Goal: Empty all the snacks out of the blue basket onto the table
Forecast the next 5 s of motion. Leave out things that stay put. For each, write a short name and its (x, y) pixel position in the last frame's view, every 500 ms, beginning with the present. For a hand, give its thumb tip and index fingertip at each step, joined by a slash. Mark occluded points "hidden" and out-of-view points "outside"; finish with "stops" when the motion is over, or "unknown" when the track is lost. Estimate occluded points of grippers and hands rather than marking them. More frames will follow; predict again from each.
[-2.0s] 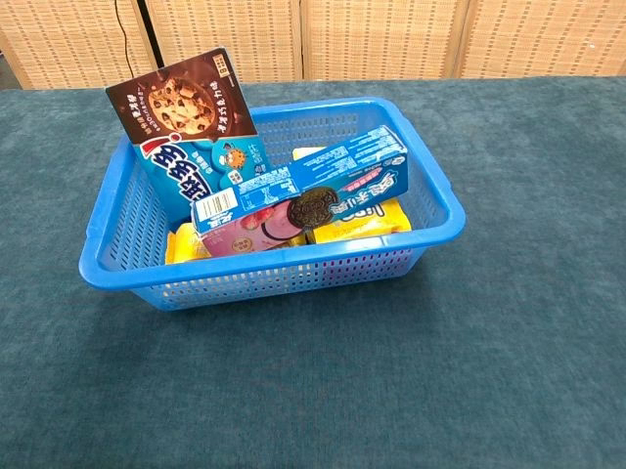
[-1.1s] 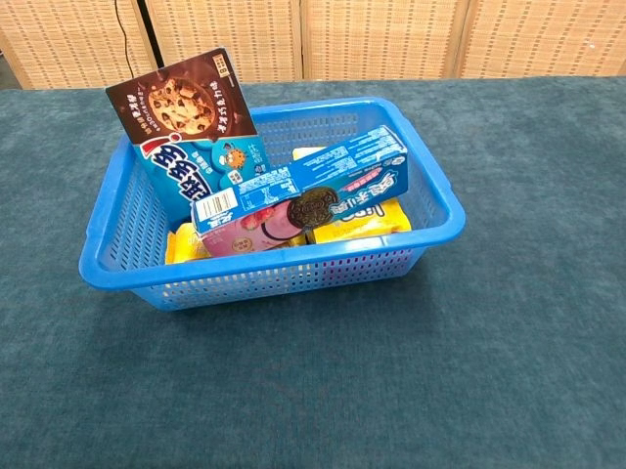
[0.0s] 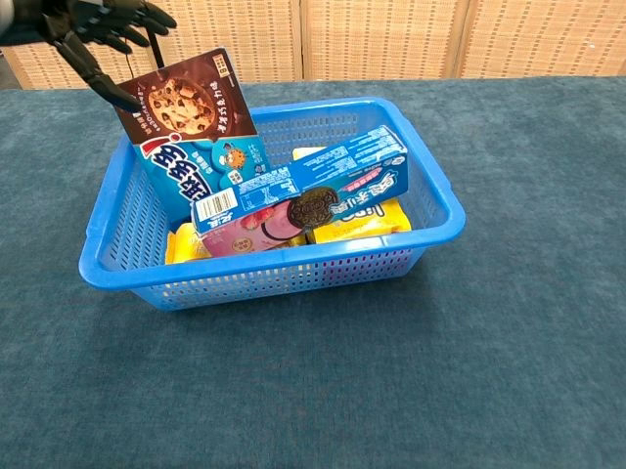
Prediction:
blue and brown cookie box: (194, 143) (197, 136) (171, 82) (78, 0) (107, 121) (114, 120) stops
left robot hand: (137, 107)/(175, 24) (191, 116)/(200, 59) (171, 65)/(176, 3) outside (82, 64)/(78, 0) outside outside outside outside outside outside
right robot hand: outside outside outside outside outside outside outside (524, 195)/(391, 44) (366, 207)/(255, 92) (343, 224)/(250, 136) (319, 206)/(284, 161)

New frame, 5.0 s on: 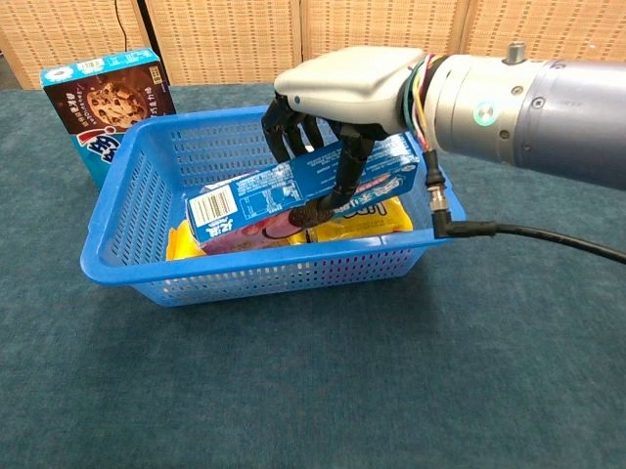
blue and pink Oreo box: (301, 194) (401, 40) (486, 132) (503, 163) stops
yellow cracker pack: (238, 248) (238, 248) (238, 248) (238, 248) (238, 248) (238, 248) (238, 248) (238, 248) (238, 248) (246, 237) (209, 113)
small white snack packet: (249, 194) (249, 194) (249, 194) (249, 194) (249, 194) (249, 194) (249, 194) (249, 194) (252, 193) (235, 188) hidden
left robot hand: outside outside outside outside (14, 125)/(74, 22) (88, 191)/(182, 82) (167, 249)/(251, 156) (166, 268)/(238, 181) (169, 277)/(242, 199) (201, 261)/(236, 200) (154, 135)/(186, 75)
right robot hand: (319, 206)/(284, 161) (405, 54)/(373, 27) (521, 97)/(478, 35) outside outside outside outside outside outside outside outside

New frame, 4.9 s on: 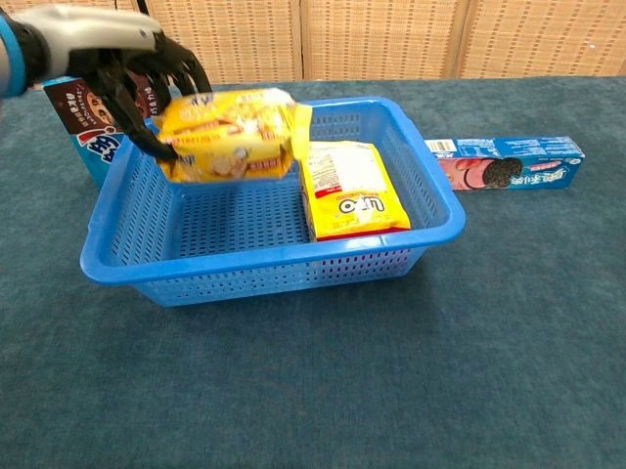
yellow cracker pack: (231, 135) (122, 27) (0, 27) (24, 126) (34, 165) stops
small white snack packet: hidden (222, 206) (225, 217) (225, 217) (225, 217) (225, 217) (225, 217) (225, 217) (224, 216) (206, 157) (68, 130)
left robot hand: (176, 156)/(209, 94) (66, 49)/(93, 0) outside outside (5, 136)/(73, 16) (84, 166)/(153, 52) (162, 212)/(215, 114) (215, 245)/(256, 160) (222, 238)/(248, 184) (202, 175)/(225, 128) (57, 151)/(97, 94)

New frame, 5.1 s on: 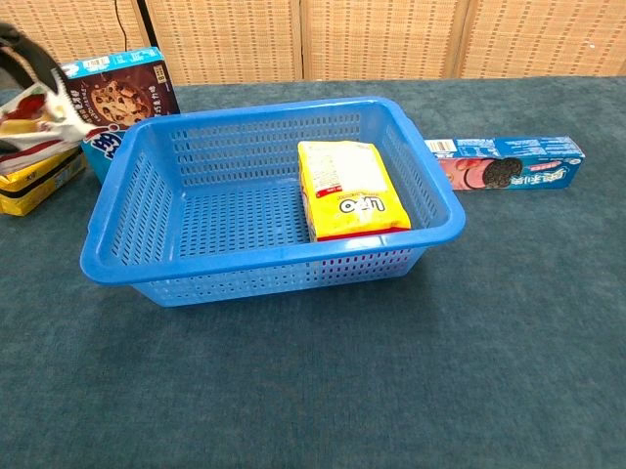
small white snack packet: (35, 127) (0, 264) (0, 254) stops
yellow and red Lipo bag: (352, 203) (352, 203) (352, 203) (352, 203) (352, 203) (352, 203) (353, 203) (356, 202) (345, 177) (282, 100) (65, 113)
left robot hand: (22, 149)/(66, 89) outside outside (181, 189)/(288, 89) (241, 199)/(347, 112) (279, 220)/(382, 149) (300, 235)/(399, 173) (312, 239)/(402, 186) (306, 214)/(384, 157) (240, 137)/(319, 60) (40, 125)/(97, 81)

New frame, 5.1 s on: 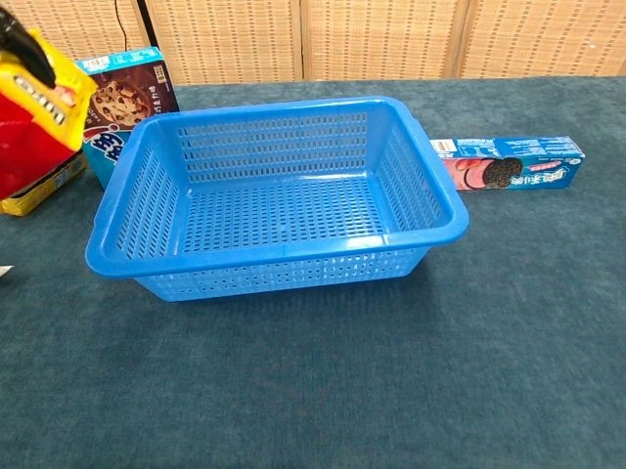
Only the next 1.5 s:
yellow and red Lipo bag: (22, 115) (7, 217) (37, 271) (37, 271)
left robot hand: (0, 122)/(53, 85) (0, 210)/(27, 186) outside outside

